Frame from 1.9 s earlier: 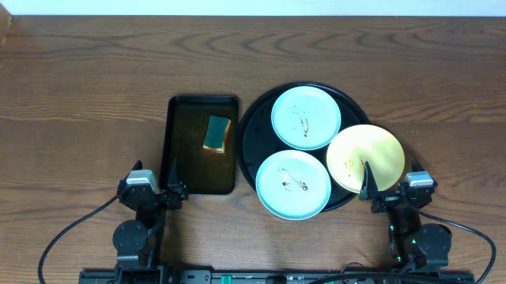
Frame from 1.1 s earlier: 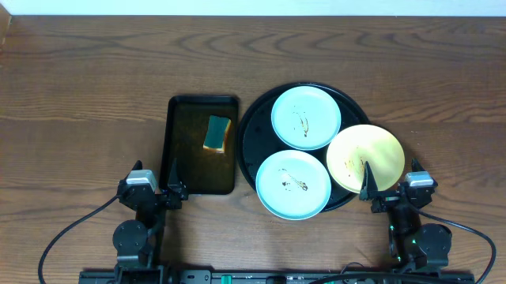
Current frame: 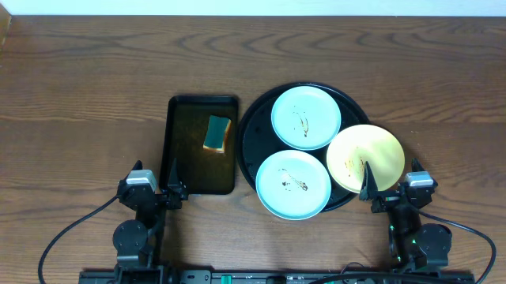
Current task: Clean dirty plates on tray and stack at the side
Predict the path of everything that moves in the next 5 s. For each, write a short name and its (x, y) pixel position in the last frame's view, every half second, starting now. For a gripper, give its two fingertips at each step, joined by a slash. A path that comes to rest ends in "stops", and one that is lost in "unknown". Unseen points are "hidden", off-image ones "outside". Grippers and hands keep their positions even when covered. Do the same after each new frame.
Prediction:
robot's right gripper: (367, 163)/(410, 160) (367, 163)/(410, 160) (367, 163)/(410, 160) (367, 163)/(410, 160) (367, 163)/(410, 160) (369, 161)/(413, 159) (379, 157)/(424, 159) (375, 149)/(419, 150) stops

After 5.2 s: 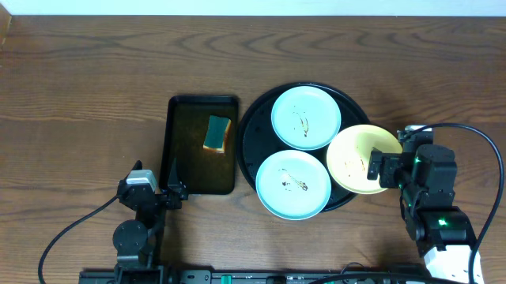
robot's left gripper: (141, 163)/(175, 161) (145, 168)/(177, 164) (149, 145)/(182, 140) (155, 133)/(187, 129) (184, 111)/(214, 113) (201, 128)/(227, 132) (208, 132)/(229, 135) (210, 134)/(226, 136) (218, 135)/(219, 136) (209, 138)/(211, 138) (208, 141)/(209, 141)
robot's right gripper: (374, 149)/(417, 151) (373, 153)/(416, 154) (372, 149)/(416, 150) (372, 148)/(415, 149) (372, 147)/(415, 149) (372, 147)/(415, 149) (372, 147)/(415, 149) (372, 147)/(415, 149) (372, 147)/(415, 150) (385, 148)/(424, 153) (399, 158)/(420, 163)

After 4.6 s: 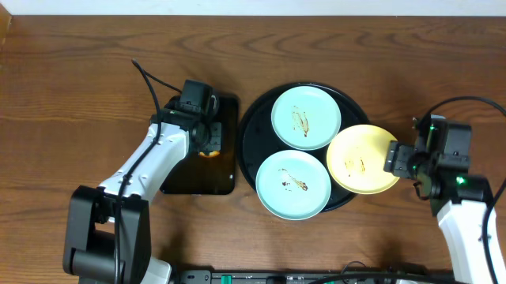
green and orange sponge: (210, 140) (210, 140) (210, 140) (210, 140) (213, 134) (217, 123) (220, 111) (218, 100) (231, 106) (254, 119) (284, 133)
robot's left gripper: (208, 140)/(209, 140) (208, 141)/(209, 141) (208, 141)/(210, 141) (209, 141)/(210, 141) (209, 136)/(210, 136) (230, 128)/(232, 128) (220, 117)/(222, 117) (210, 99)/(212, 99) (212, 119)/(213, 119) (222, 137)/(223, 137) (286, 133)/(288, 133)
robot's right gripper: (390, 150)/(424, 157) (397, 159)/(416, 164) (397, 163)/(405, 166) (401, 164)/(401, 164) (401, 160)/(401, 160) (397, 160)/(397, 160) (396, 160)/(396, 160) (397, 161)/(397, 161) (397, 162)/(397, 162) (397, 162)/(397, 162) (394, 166)/(394, 166)

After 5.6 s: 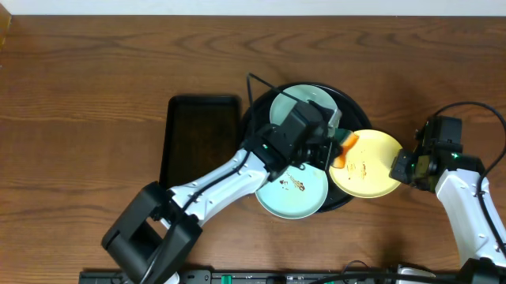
green and orange sponge: (343, 148) (350, 155) (357, 161) (345, 160) (333, 158) (331, 166) (325, 156) (310, 146) (262, 136) (214, 129) (207, 130)
yellow plate: (366, 163) (357, 167) (348, 171) (347, 171) (346, 170) (348, 174) (348, 171) (349, 169) (349, 169) (349, 168) (363, 154)
light blue plate: (291, 184) (282, 179) (274, 175) stops
robot's left gripper: (341, 149)/(342, 149) (348, 148)/(349, 148) (354, 163)/(355, 164) (357, 182)/(358, 182) (327, 160)/(328, 160) (331, 171)/(332, 171) (333, 173)/(335, 173) (320, 142)/(321, 143) (245, 135)/(247, 135) (201, 128)/(203, 127) (200, 129)/(202, 128)
robot's right gripper: (403, 171)/(403, 171) (393, 174)/(393, 174) (384, 177)/(384, 177) (384, 177)/(384, 177) (383, 178)/(383, 178) (387, 179)/(387, 179) (387, 179)/(387, 179) (383, 176)/(394, 180) (382, 177)/(394, 181) (384, 174)/(384, 174) (404, 154)/(404, 154)

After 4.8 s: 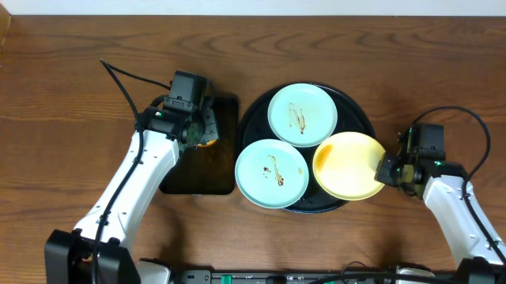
green and orange sponge: (207, 130) (207, 130) (207, 130) (207, 130) (207, 130) (207, 130) (207, 130) (207, 130) (207, 130) (223, 136) (243, 143)
yellow plate: (349, 166) (383, 136) (361, 134) (364, 128) (368, 123) (387, 124) (439, 136) (433, 135) (428, 134) stops
robot's left gripper: (200, 129)/(202, 128) (200, 128)/(202, 128) (200, 128)/(202, 128) (200, 128)/(202, 128) (200, 128)/(202, 128) (200, 128)/(202, 128) (200, 128)/(202, 128) (200, 129)/(202, 128) (200, 129)/(202, 128) (209, 131)/(211, 130) (239, 143)/(241, 143)
robot's right gripper: (388, 170)/(388, 170) (423, 139)/(423, 139) (394, 125)/(394, 125) (393, 122)/(393, 122) (396, 118)/(396, 118) (424, 124)/(424, 124) (480, 153)/(480, 153) (461, 136)/(472, 147) (378, 138)/(390, 145) (320, 165)/(332, 166) (308, 173)/(314, 173)

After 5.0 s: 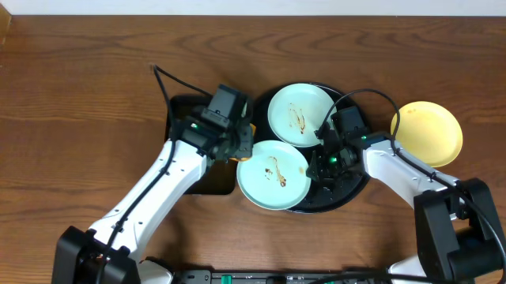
green and orange sponge: (243, 143) (263, 152) (283, 164) (296, 178) (287, 173) (267, 154) (247, 135) (207, 131) (204, 131) (202, 132) (200, 132)
light blue plate: (274, 175) (279, 177) (282, 178) (282, 178) (282, 177) (282, 176) (286, 178) (290, 173) (310, 160) (330, 146) (345, 136)
robot's left gripper: (239, 143)/(241, 143) (258, 154)/(260, 154) (280, 163)/(282, 164) (300, 182)/(301, 182) (287, 177)/(289, 178) (263, 157)/(265, 157) (240, 138)/(241, 138) (195, 130)/(197, 130) stops
robot's right gripper: (308, 173)/(314, 173) (316, 178)/(316, 178) (316, 178)/(316, 178) (316, 178)/(316, 178) (316, 179)/(316, 179) (317, 179)/(317, 179) (317, 179)/(324, 181) (320, 177)/(320, 177) (333, 166)/(333, 166) (374, 134)/(374, 134) (371, 118)/(371, 118)

